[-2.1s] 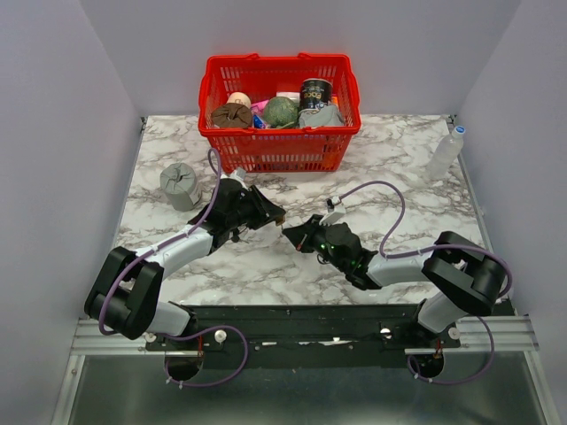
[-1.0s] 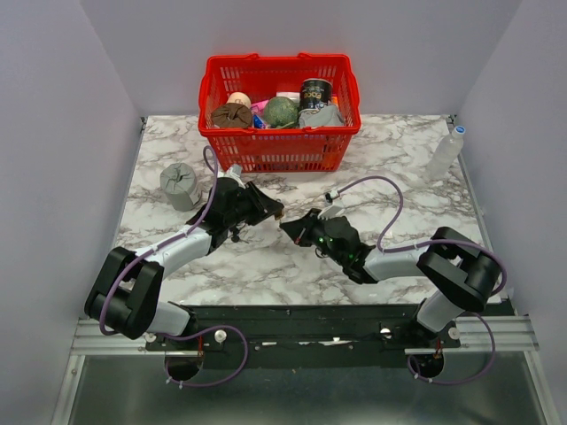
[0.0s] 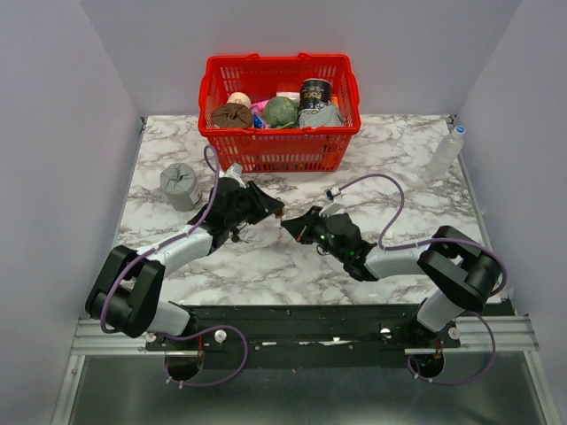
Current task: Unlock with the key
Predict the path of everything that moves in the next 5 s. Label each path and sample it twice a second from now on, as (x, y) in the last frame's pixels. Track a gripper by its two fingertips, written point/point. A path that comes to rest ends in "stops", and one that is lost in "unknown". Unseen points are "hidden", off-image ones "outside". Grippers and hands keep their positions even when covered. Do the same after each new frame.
small brass padlock: (279, 211) (281, 212) (281, 211) (284, 207) (287, 206) (290, 202) (292, 201) (293, 201) (290, 206) (290, 205) (294, 200)
small silver key: (282, 222) (282, 220) (282, 219) (287, 215) (289, 214) (291, 211) (293, 210) (294, 211) (290, 216) (289, 216) (293, 211)
robot's left gripper: (277, 208)/(283, 204) (279, 209)/(284, 205) (278, 208)/(284, 204) (282, 204)/(287, 201) (285, 202)/(290, 199) (289, 198)/(294, 195) (292, 194)/(297, 192) (291, 199)/(296, 198) (288, 203)/(294, 201) (287, 203)/(293, 201) (289, 198)/(295, 197)
robot's right gripper: (284, 220)/(284, 220) (285, 216)/(285, 216) (285, 216)/(285, 216) (290, 212)/(290, 212) (291, 210)/(291, 210) (294, 207)/(294, 207) (297, 204)/(297, 204) (296, 210)/(296, 210) (293, 213)/(294, 214) (289, 214)/(292, 214) (291, 210)/(291, 210)

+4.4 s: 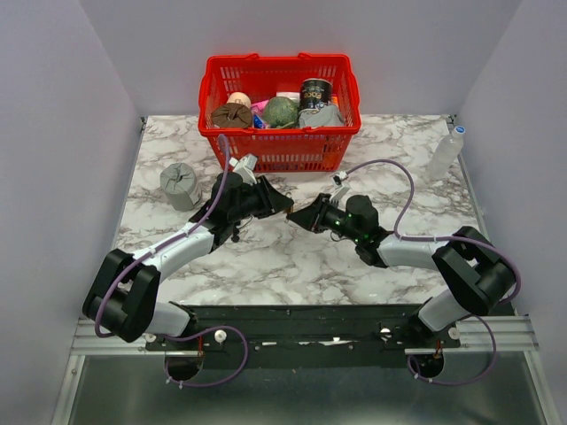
small brass padlock: (289, 206) (293, 201) (298, 195) (302, 189) (301, 201) (300, 212) (303, 233) (302, 239) (301, 237) (299, 234) (286, 242)
small silver key: (288, 217) (292, 212) (296, 207) (299, 203) (298, 214) (296, 226) (296, 244) (295, 251) (295, 248) (294, 243) (280, 254)
robot's left gripper: (287, 203)/(293, 201) (287, 201)/(293, 199) (296, 189)/(301, 189) (302, 186)/(306, 187) (299, 192)/(305, 194) (299, 206)/(304, 208) (306, 229)/(308, 233) (306, 234)/(307, 238) (305, 236)/(305, 240) (299, 226)/(303, 231) (281, 230)/(290, 234)
robot's right gripper: (289, 214)/(292, 214) (289, 212)/(289, 212) (296, 202)/(296, 202) (300, 200)/(300, 200) (303, 207)/(305, 205) (312, 216)/(320, 208) (310, 228)/(312, 211) (308, 240)/(306, 225) (307, 233)/(307, 232) (307, 225)/(307, 225) (296, 228)/(296, 228)

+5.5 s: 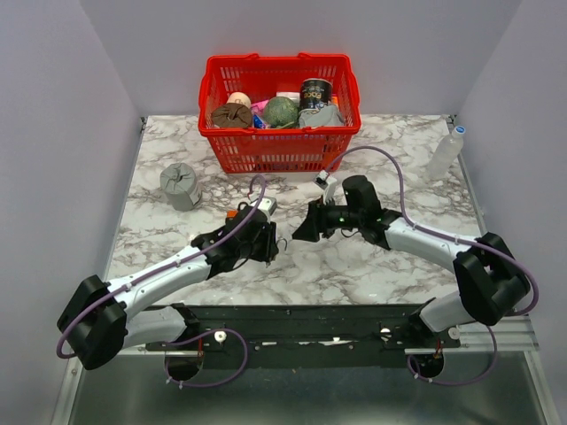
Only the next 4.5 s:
small brass padlock: (276, 249) (273, 244) (270, 237) (266, 225) (264, 219) stops
small silver key: (268, 263) (267, 257) (266, 251) (262, 237) (259, 230) stops
robot's left gripper: (268, 247)/(277, 250) (268, 248)/(277, 249) (262, 236)/(272, 237) (258, 218)/(267, 219) (257, 216)/(266, 216) (249, 216)/(272, 218) (255, 206)/(282, 212) (229, 181)/(258, 182) (201, 178)/(232, 181) (197, 183)/(228, 186)
robot's right gripper: (293, 236)/(301, 230) (309, 227)/(321, 219) (355, 207)/(375, 199) (357, 211)/(378, 204) (358, 211)/(380, 204) (357, 211)/(381, 204) (352, 213)/(379, 206) (352, 212)/(380, 206) (358, 208)/(386, 204) (358, 208)/(386, 204)

